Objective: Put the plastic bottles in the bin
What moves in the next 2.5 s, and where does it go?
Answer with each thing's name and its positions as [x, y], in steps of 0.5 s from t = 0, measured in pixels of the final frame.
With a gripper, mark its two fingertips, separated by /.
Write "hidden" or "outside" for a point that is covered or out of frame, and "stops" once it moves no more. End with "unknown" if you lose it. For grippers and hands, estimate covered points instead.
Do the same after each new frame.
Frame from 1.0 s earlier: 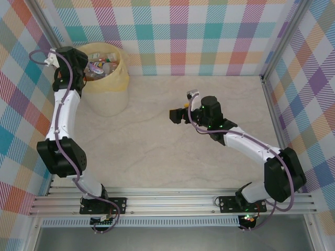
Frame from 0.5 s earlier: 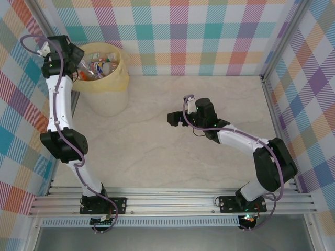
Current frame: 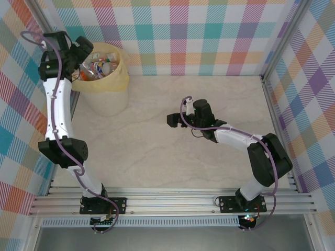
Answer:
robot's left gripper: [73, 62]/[86, 45] [80, 69]/[93, 54] [70, 64]/[86, 49] [88, 98]/[102, 87] [86, 131]/[101, 119] [92, 135]/[108, 127]
robot's right gripper: [168, 117]/[182, 114] [168, 117]/[182, 115] [173, 110]/[188, 107] [206, 101]/[226, 102] [228, 116]/[247, 120] [220, 122]/[237, 123]

